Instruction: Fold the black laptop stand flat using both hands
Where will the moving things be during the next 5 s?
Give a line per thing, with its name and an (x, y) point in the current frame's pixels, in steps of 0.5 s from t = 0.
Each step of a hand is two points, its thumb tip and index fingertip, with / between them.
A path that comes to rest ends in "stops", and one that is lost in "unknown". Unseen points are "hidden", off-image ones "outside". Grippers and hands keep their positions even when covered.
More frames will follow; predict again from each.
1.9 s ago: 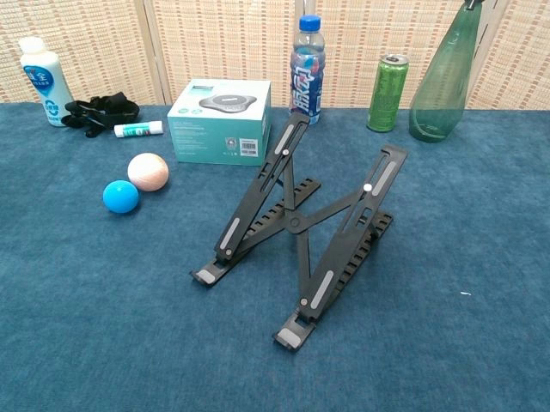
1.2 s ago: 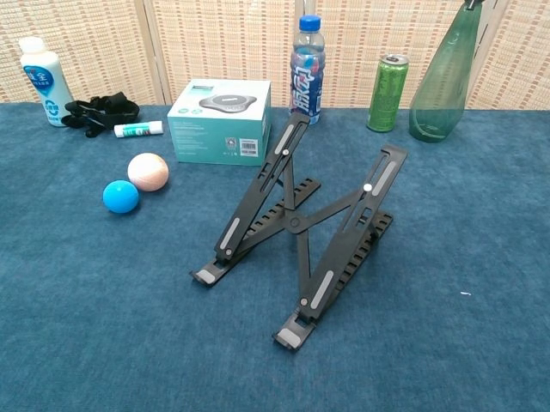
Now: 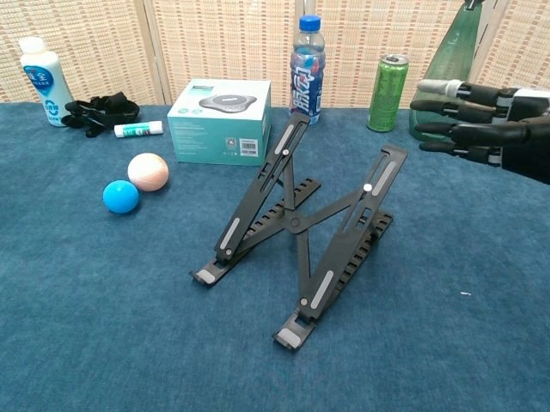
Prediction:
black folding laptop stand: (305, 228) (305, 228) (287, 225) (275, 228) (267, 233) (267, 233) (267, 233) (266, 233) (263, 236) (261, 240) (262, 241)
right robot hand: (452, 134)/(418, 85) (400, 142)/(372, 112) (394, 122)/(338, 82) (357, 101)/(263, 51) (358, 133)/(240, 53) (400, 161)/(297, 74) (381, 224)/(298, 134) (362, 274)/(294, 184) (348, 296)/(283, 208) (340, 312)/(274, 224) (363, 274)/(296, 189)

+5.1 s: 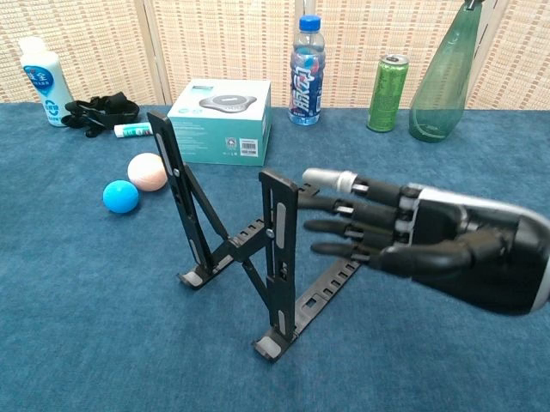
left robot hand: outside (0, 187)/(8, 134) (63, 215)/(112, 158) (119, 213)/(165, 163) (154, 229)/(210, 179) (157, 244)/(215, 192) (156, 250)/(214, 198) (142, 217)/(197, 165) (88, 163)/(138, 109) (45, 134)/(91, 77) (26, 128)/(73, 69)
right robot hand: (371, 259)/(304, 175) (494, 56)/(387, 0) (548, 10)/(417, 0) (517, 27)/(412, 0) (526, 36)/(425, 0) (530, 39)/(429, 0) (531, 39)/(428, 0) (526, 68)/(422, 0) (471, 187)/(365, 81) (374, 236)/(292, 123) (301, 215)/(259, 116)

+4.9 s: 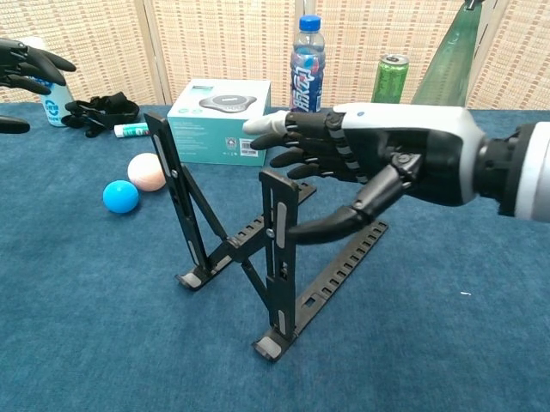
black folding laptop stand: (260, 240) (289, 242) (291, 256) (290, 260) (290, 260) (290, 260) (290, 260) (289, 257) (277, 248) stops
left robot hand: (27, 127)/(75, 69) (18, 131)/(65, 68) (38, 158)/(82, 110) (64, 204)/(107, 164) (107, 213)/(157, 167) (105, 203)/(158, 150) (84, 197)/(138, 140) (72, 197)/(128, 140) (72, 200)/(123, 150) (108, 203)/(163, 148) (155, 213)/(216, 149)
right robot hand: (289, 234)/(245, 127) (352, 140)/(317, 70) (436, 144)/(384, 43) (469, 176)/(394, 72) (451, 209)/(371, 114) (422, 236)/(344, 156) (396, 248)/(322, 177) (376, 234)/(308, 165) (358, 216)/(295, 150) (364, 189)/(298, 111) (359, 215)/(280, 135)

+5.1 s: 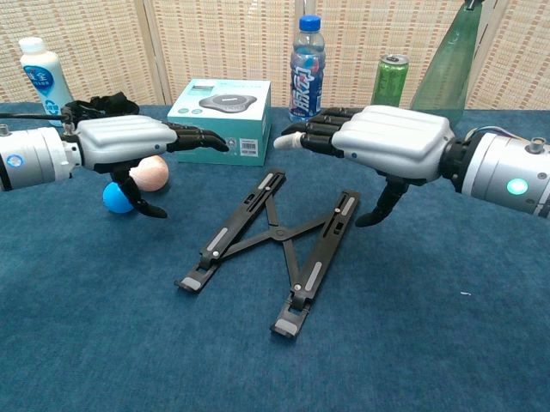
black folding laptop stand: (274, 246) (274, 246) (274, 246) (274, 246) (275, 247) (275, 246) (270, 241) (264, 235) (264, 236) stops
left robot hand: (165, 215)/(227, 149) (197, 229)/(254, 163) (203, 231)/(252, 165) (208, 233)/(255, 168) (212, 236)/(255, 169) (215, 239)/(256, 172) (217, 241)/(258, 173) (217, 240)/(261, 172) (214, 237)/(260, 168) (183, 209)/(229, 138) (144, 182)/(184, 109)
right robot hand: (357, 223)/(275, 143) (353, 247)/(265, 174) (352, 262)/(263, 194) (347, 261)/(257, 198) (339, 260)/(251, 201) (332, 257)/(246, 201) (323, 246)/(236, 189) (311, 236)/(225, 177) (310, 234)/(222, 175) (316, 243)/(222, 176) (323, 260)/(220, 197)

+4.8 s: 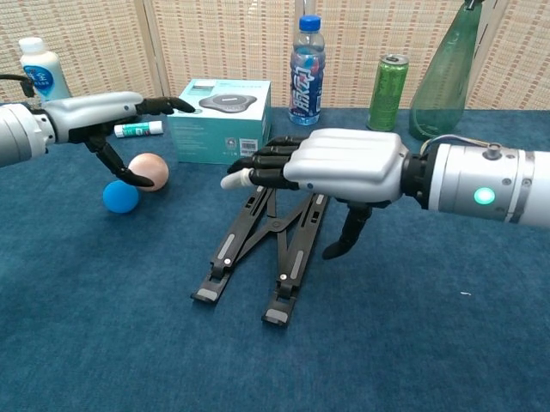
left robot hand: (152, 184)/(193, 111) (132, 180)/(171, 107) (118, 178)/(154, 105) (117, 180)/(153, 107) (116, 180)/(151, 107) (115, 180)/(150, 107) (114, 175)/(149, 101) (79, 162)/(111, 81) outside outside outside
right robot hand: (324, 256)/(222, 184) (321, 267)/(218, 217) (316, 276)/(214, 242) (309, 275)/(210, 242) (299, 270)/(205, 237) (279, 259)/(211, 236) (284, 249)/(211, 220) (348, 204)/(261, 144) outside outside outside

